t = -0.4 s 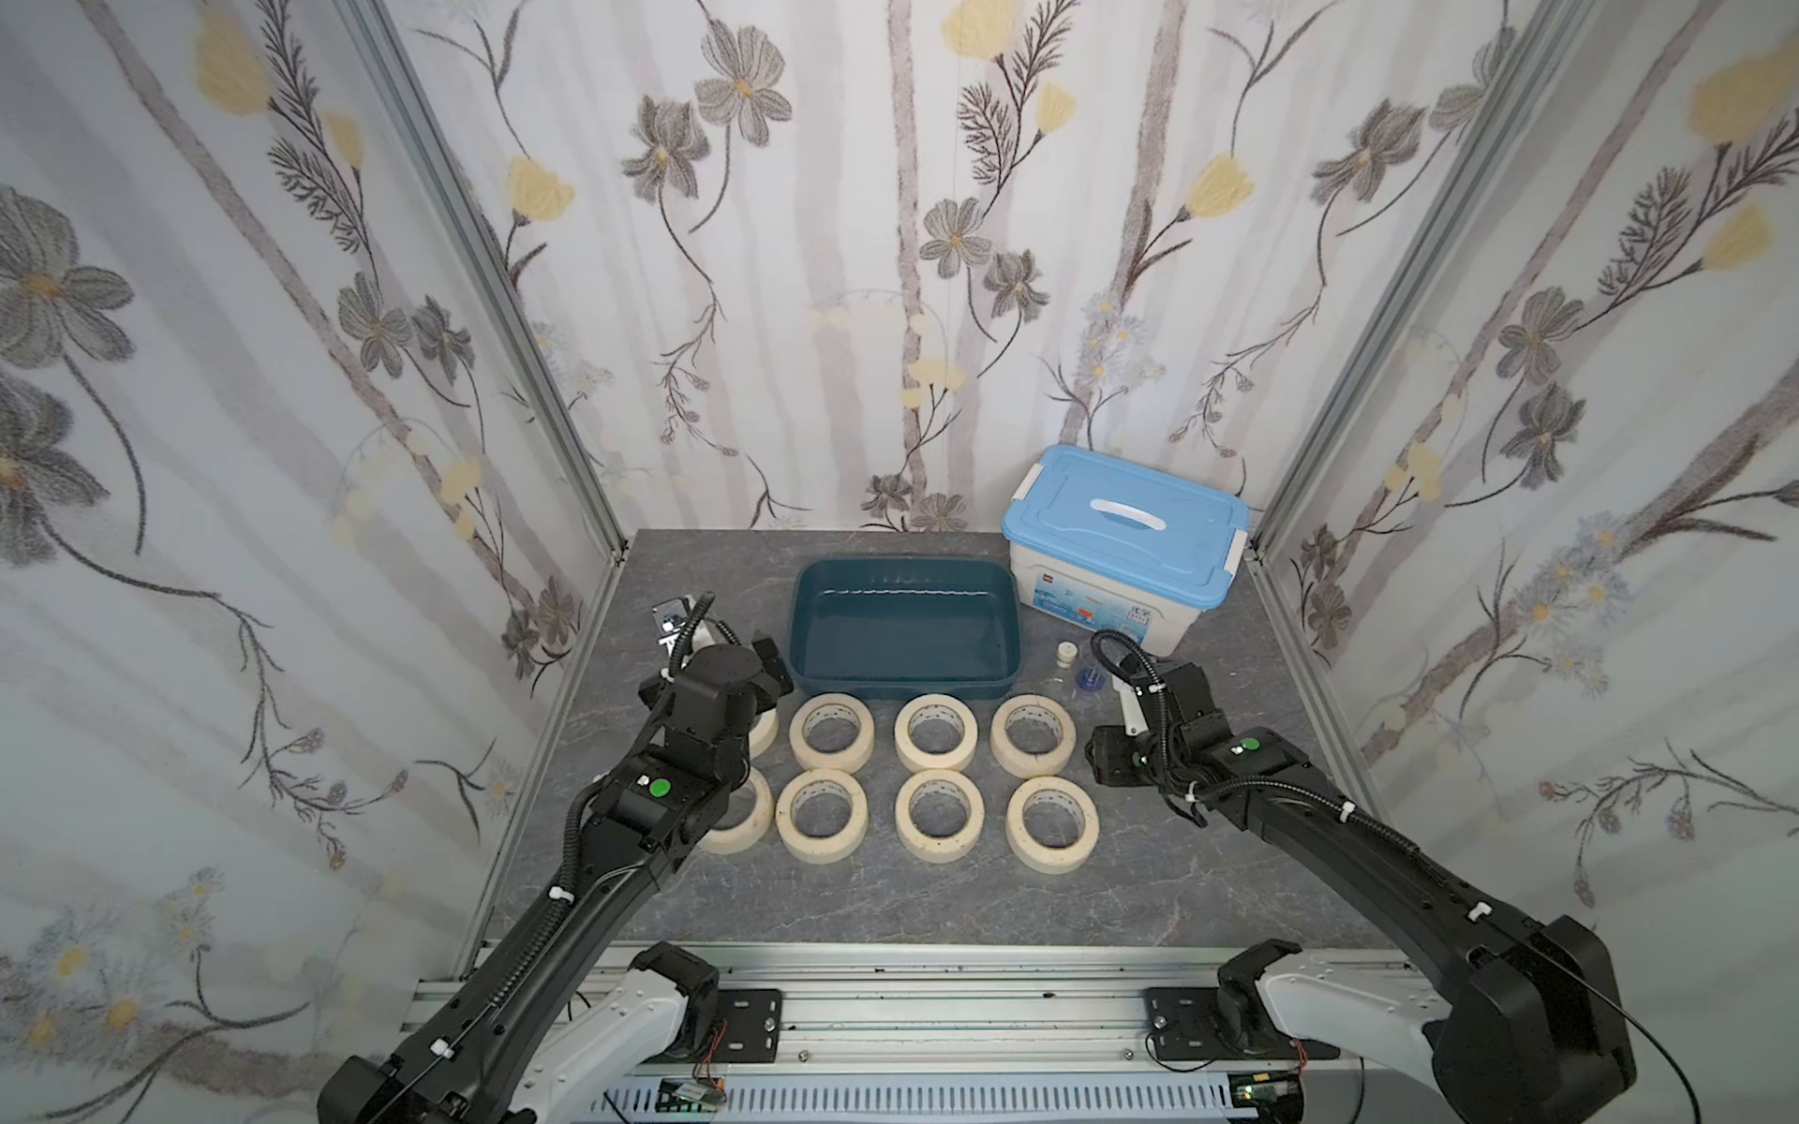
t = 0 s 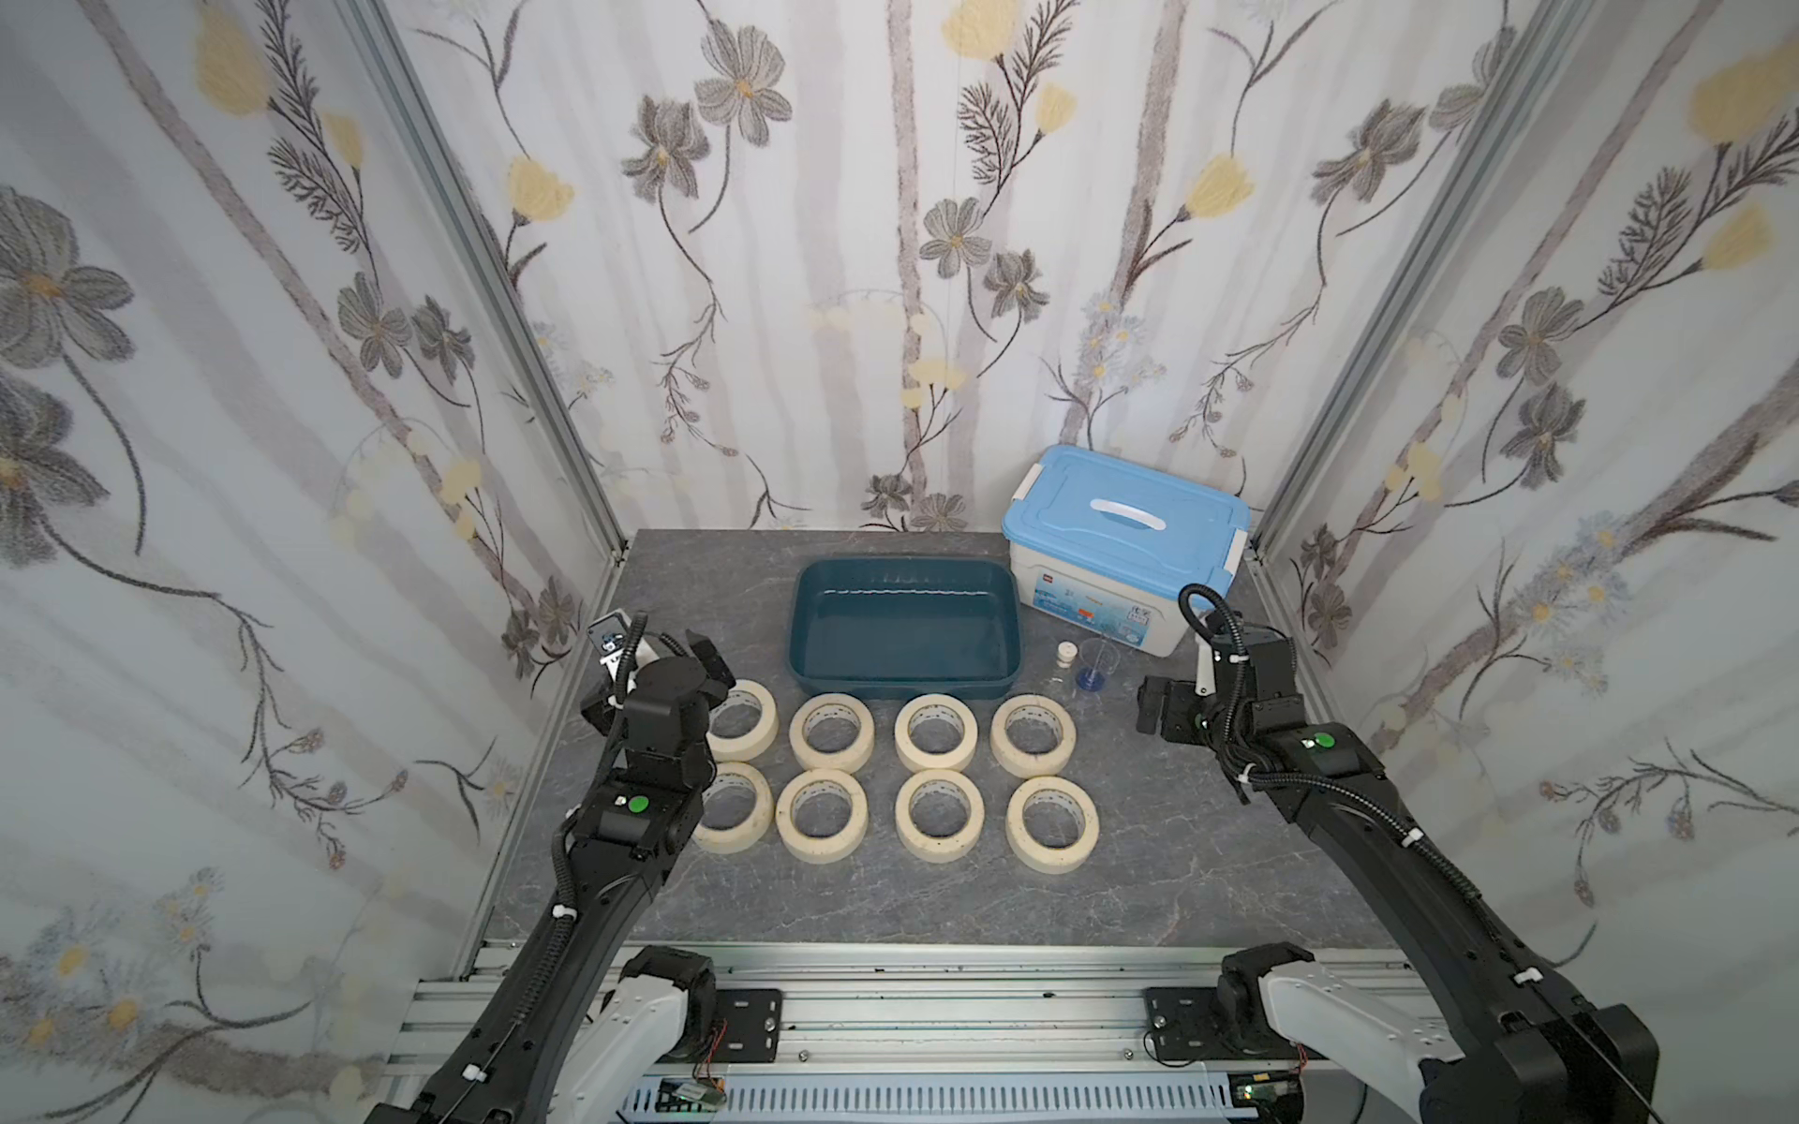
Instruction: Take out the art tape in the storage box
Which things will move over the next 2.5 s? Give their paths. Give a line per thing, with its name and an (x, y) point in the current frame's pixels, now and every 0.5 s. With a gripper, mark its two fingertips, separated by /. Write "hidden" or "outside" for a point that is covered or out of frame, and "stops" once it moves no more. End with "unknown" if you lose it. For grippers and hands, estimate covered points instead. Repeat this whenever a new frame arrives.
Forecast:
robot's left gripper: (611, 677)/(687, 637) (599, 711)/(673, 672) (634, 707)/(707, 686) (662, 711)/(733, 699) (677, 698)/(743, 687) (674, 694)/(741, 681)
robot's right gripper: (1140, 693)/(1215, 702) (1187, 716)/(1260, 739) (1138, 700)/(1206, 703) (1126, 698)/(1193, 696) (1123, 693)/(1191, 689) (1114, 691)/(1180, 683)

